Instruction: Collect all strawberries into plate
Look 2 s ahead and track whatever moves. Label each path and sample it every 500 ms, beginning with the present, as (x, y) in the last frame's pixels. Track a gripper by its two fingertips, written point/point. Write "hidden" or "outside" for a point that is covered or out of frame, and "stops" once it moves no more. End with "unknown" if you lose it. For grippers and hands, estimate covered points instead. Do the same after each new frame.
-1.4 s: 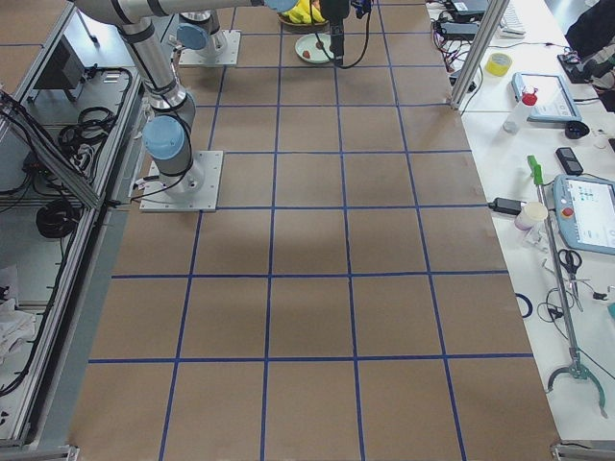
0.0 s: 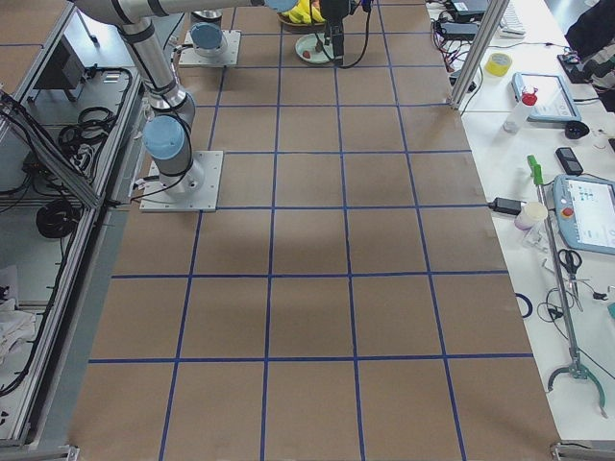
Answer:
robot's left gripper: (325, 39)/(326, 46) (333, 11)/(335, 20) outside outside outside

